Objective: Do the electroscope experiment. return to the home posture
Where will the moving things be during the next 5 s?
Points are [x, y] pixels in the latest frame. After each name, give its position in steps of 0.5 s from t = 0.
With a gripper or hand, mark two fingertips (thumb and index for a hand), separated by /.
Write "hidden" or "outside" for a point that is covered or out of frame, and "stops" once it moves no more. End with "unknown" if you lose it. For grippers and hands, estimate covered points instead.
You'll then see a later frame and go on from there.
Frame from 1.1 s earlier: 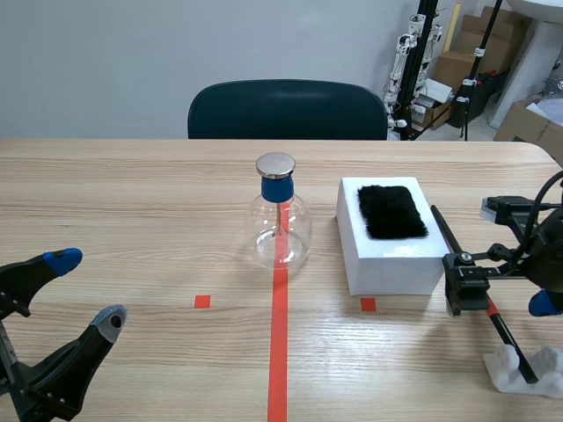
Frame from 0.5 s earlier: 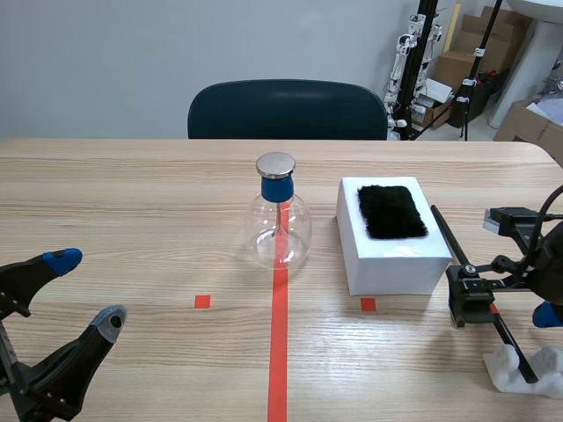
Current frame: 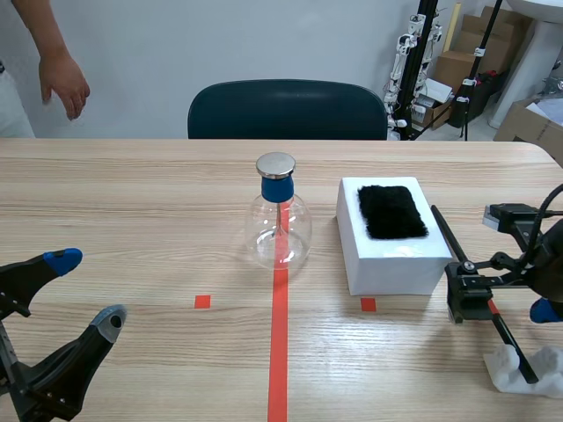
human hand: [46, 103]/[70, 119] [26, 122]/[44, 132] outside outside outside outside outside outside outside outside outside
robot's left gripper: [81, 257]/[119, 310] [81, 257]/[119, 310] [81, 257]/[119, 310] [3, 270]/[32, 337] outside outside outside/[56, 296] outside/[82, 281] stops
robot's right gripper: [455, 311]/[530, 312] [459, 284]/[535, 277] [462, 261]/[537, 237] [440, 282]/[501, 233] [419, 310]/[472, 236] [447, 320]/[505, 242] [450, 337]/[508, 253] [451, 335]/[509, 251] [458, 313]/[519, 240] [451, 333]/[510, 250] [451, 333]/[510, 250]

